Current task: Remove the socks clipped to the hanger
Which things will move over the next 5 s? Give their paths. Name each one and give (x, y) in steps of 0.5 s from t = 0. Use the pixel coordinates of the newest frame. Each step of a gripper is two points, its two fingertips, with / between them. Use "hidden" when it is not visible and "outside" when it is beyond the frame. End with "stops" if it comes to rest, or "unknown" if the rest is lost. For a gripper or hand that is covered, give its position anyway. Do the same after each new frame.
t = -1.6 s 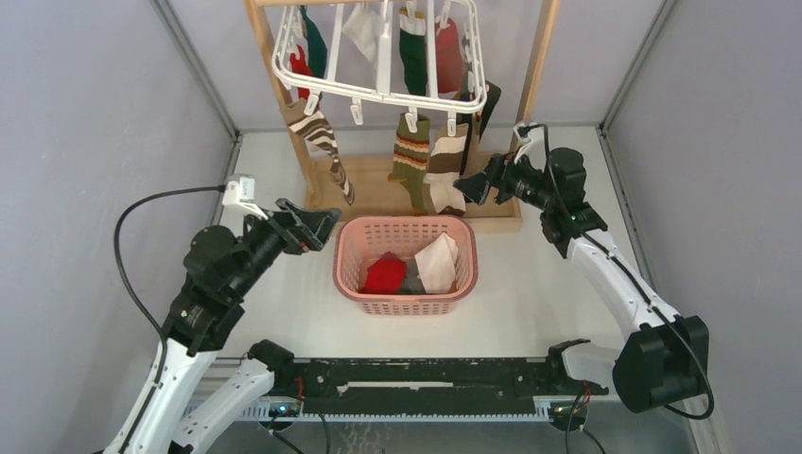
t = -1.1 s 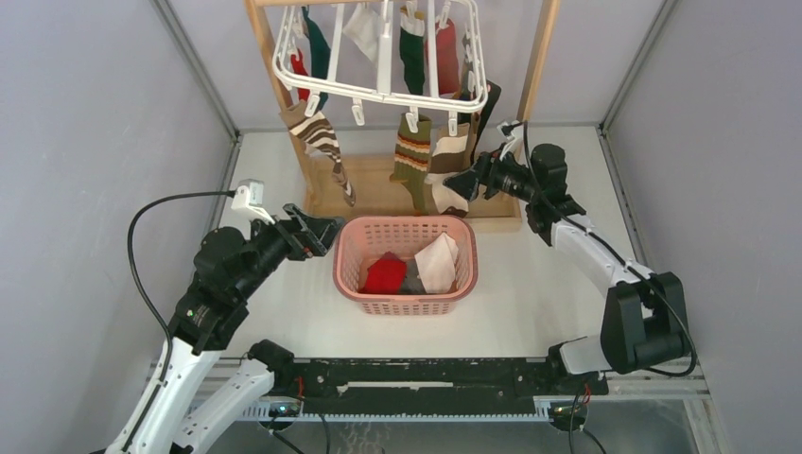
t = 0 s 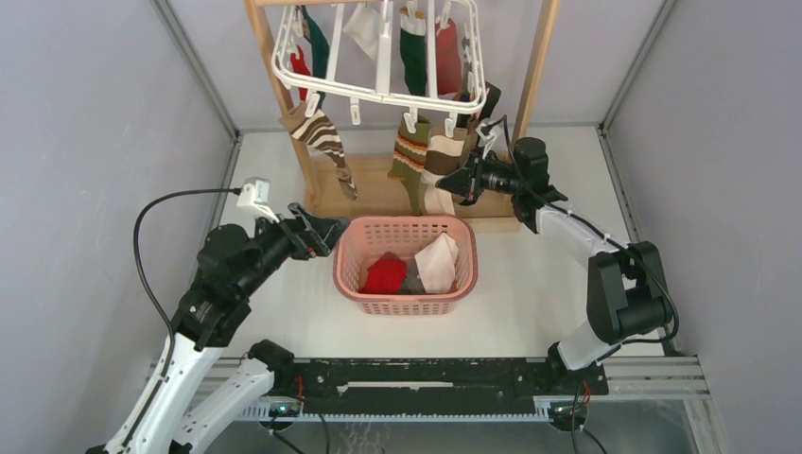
brown and cream sock: (441, 171) (450, 181) (459, 191) (459, 198) (452, 206) (441, 210) (436, 197) (431, 183) (423, 186) (417, 187) (415, 188)
robot's left gripper: (321, 221)/(348, 219) (332, 214)/(358, 213) (354, 179)/(377, 183) (380, 168)/(403, 174) (400, 152)/(422, 154) (392, 158)/(413, 160) (381, 214)/(399, 222) (397, 218)/(417, 224) (415, 208)/(419, 209) stops
robot's right gripper: (436, 183)/(436, 183) (446, 180)/(446, 180) (454, 195)/(454, 195) (455, 207)/(455, 207) (454, 216)/(454, 216) (435, 218)/(435, 218) (430, 201)/(430, 201) (422, 193)/(422, 193) (409, 200)/(409, 200) (435, 189)/(441, 188) (461, 157)/(475, 149)

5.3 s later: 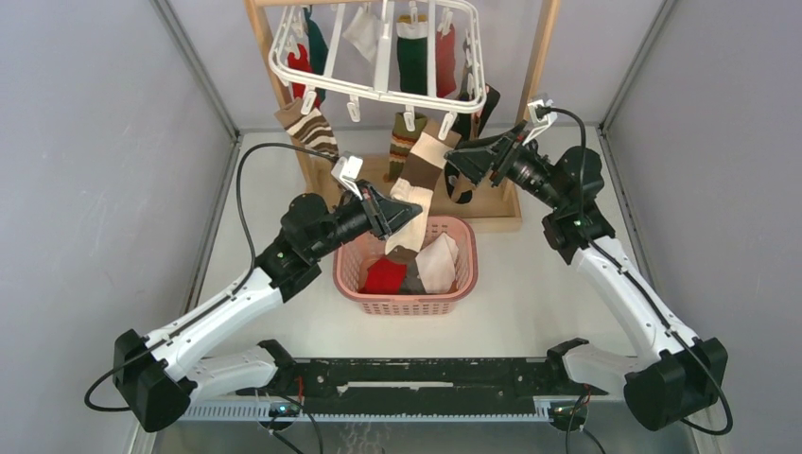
brown and cream sock: (416, 189) (419, 193) (419, 192) (419, 192) (420, 191) (418, 194) (395, 232) (401, 236) (412, 245) (418, 258) (418, 267)
robot's left gripper: (420, 207)/(420, 207) (422, 209)/(422, 209) (422, 210)/(422, 210) (422, 210)/(422, 210) (422, 210)/(422, 210) (421, 210)/(421, 210) (406, 212)/(406, 212) (416, 215)/(416, 215) (419, 217)/(421, 217) (412, 228)/(423, 229) (396, 233)/(422, 234)
robot's right gripper: (448, 151)/(461, 143) (444, 136)/(459, 128) (449, 123)/(466, 116) (446, 117)/(460, 110) (447, 112)/(452, 110) (447, 112)/(451, 110) (447, 113)/(450, 111) (442, 121)/(451, 117) (448, 141)/(463, 133) (478, 163)/(494, 155) (496, 157)/(512, 155)

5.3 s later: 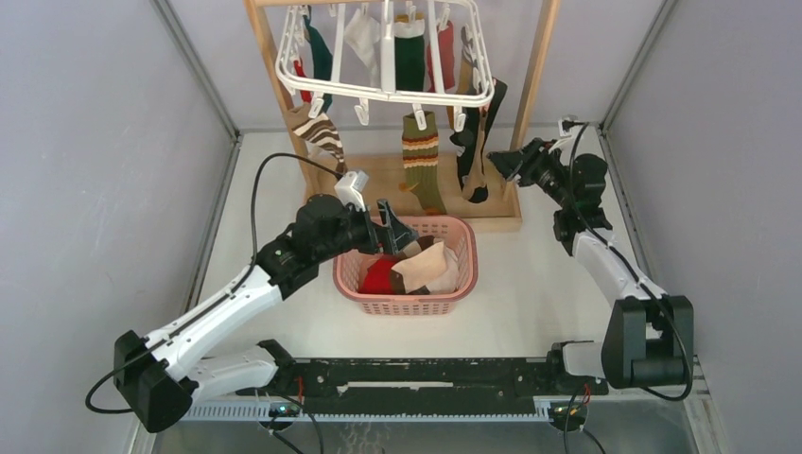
black sock with grey heel: (479, 139) (474, 140) (474, 140) (480, 138) (498, 140) (507, 151) (491, 177) (465, 191) (446, 201) stops
robot's left gripper: (389, 231)/(416, 234) (386, 234)/(413, 236) (385, 235)/(412, 238) (385, 235)/(412, 238) (384, 237)/(412, 240) (385, 238)/(413, 242) (387, 238)/(414, 244) (393, 239)/(419, 247) (404, 230)/(427, 240) (406, 225)/(429, 236) (398, 226)/(421, 238)
robot's right gripper: (491, 153)/(503, 153) (479, 120)/(492, 119) (470, 128)/(483, 127) (473, 126)/(473, 126) (490, 120)/(490, 120) (518, 133)/(518, 133) (507, 156)/(507, 156) (469, 178)/(469, 178) (438, 183)/(438, 183) (435, 182)/(435, 182) (460, 174)/(460, 174)

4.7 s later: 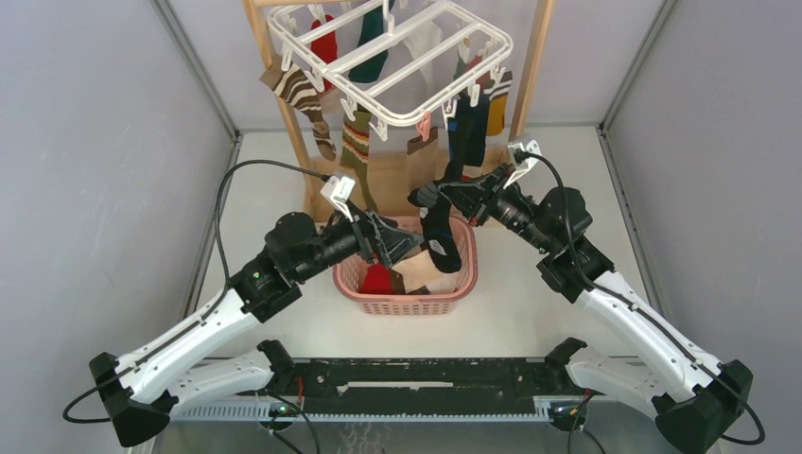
black sock with grey heel: (444, 201) (448, 199) (453, 197) (465, 191) (481, 182) (498, 173) (504, 172) (508, 181) (497, 192) (481, 199) (475, 198)
white clip hanger: (390, 58) (390, 58) (390, 58) (391, 56) (393, 53) (396, 50) (393, 47) (402, 48) stops
robot's left gripper: (399, 224)/(422, 236) (397, 227)/(421, 238) (397, 230)/(420, 241) (398, 231)/(422, 242) (398, 231)/(422, 242) (398, 232)/(422, 243) (399, 232)/(422, 243) (399, 232)/(422, 243) (401, 229)/(424, 241) (424, 181)/(445, 194) (437, 158)/(466, 159)
robot's right gripper: (442, 183)/(442, 183) (461, 174)/(461, 174) (460, 173)/(460, 173) (463, 171)/(463, 171) (496, 160)/(496, 160) (523, 154)/(523, 154) (531, 152)/(531, 152) (533, 159)/(533, 159) (509, 181)/(509, 181) (477, 200)/(477, 200) (462, 204)/(462, 204)

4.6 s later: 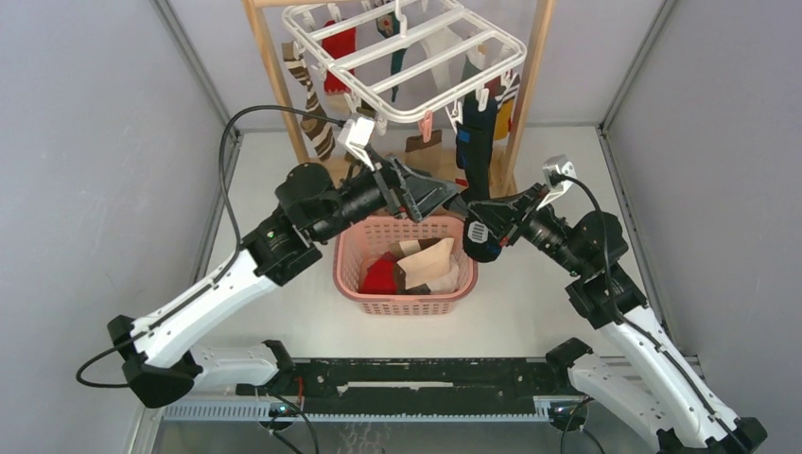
black sock with grey heel: (476, 201) (474, 197) (472, 194) (472, 196) (474, 204) (442, 209) (411, 213) (374, 212) (334, 206) (353, 207) (387, 212)
robot's left gripper: (432, 176)/(456, 185) (437, 150)/(469, 148) (443, 140)/(476, 134) (432, 146)/(465, 139) (386, 153)/(417, 146) (373, 159)/(404, 151) (331, 186)/(361, 179) (296, 211)/(325, 205) (282, 221)/(311, 214) (290, 217)/(320, 211) (333, 195)/(363, 189)
robot's right gripper: (470, 203)/(470, 203) (459, 204)/(459, 204) (461, 202)/(461, 202) (458, 204)/(458, 204) (475, 201)/(475, 201) (458, 209)/(458, 209) (412, 215)/(412, 215) (348, 205)/(348, 205) (303, 191)/(303, 191) (341, 199)/(341, 199) (373, 207)/(373, 207)

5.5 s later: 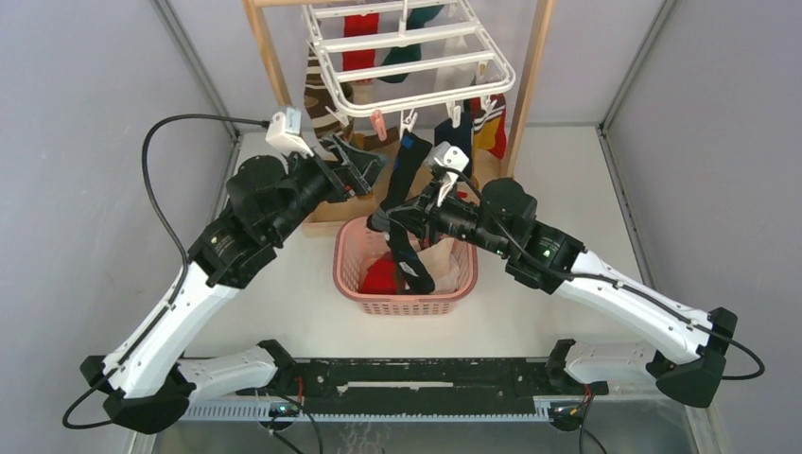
black sock with grey heel: (402, 217) (416, 219) (420, 218) (424, 216) (428, 215) (438, 209) (433, 208) stops
white clip hanger: (406, 50) (410, 49) (410, 47) (411, 46) (411, 44) (415, 42) (427, 40) stops
robot's left gripper: (356, 163)/(385, 156) (377, 156)/(407, 149) (391, 142)/(422, 134) (405, 136)/(432, 127) (411, 131)/(436, 123) (412, 132)/(438, 123) (417, 129)/(442, 120) (415, 125)/(439, 116) (411, 124)/(428, 117) (413, 121)/(427, 115) (415, 117)/(425, 113)
robot's right gripper: (388, 212)/(388, 212) (407, 211)/(407, 211) (415, 210)/(415, 210) (415, 209)/(415, 209) (418, 209)/(418, 209) (433, 206)/(433, 206) (425, 208)/(425, 208) stops

